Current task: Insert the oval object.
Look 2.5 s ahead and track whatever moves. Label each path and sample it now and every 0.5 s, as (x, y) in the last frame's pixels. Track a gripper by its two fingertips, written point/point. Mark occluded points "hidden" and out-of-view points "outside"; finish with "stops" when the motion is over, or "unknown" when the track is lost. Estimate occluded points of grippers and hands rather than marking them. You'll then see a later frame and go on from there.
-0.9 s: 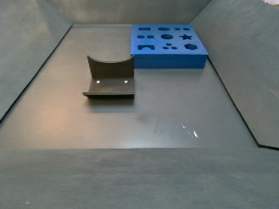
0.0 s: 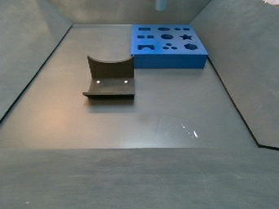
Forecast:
light blue oval peg: (162, 0) (168, 4) (170, 5) (169, 8) (168, 13) (165, 19)
robot gripper: outside outside (172, 4)/(167, 1) (170, 6)/(169, 3) (167, 12)/(169, 8) (164, 18)/(167, 14)

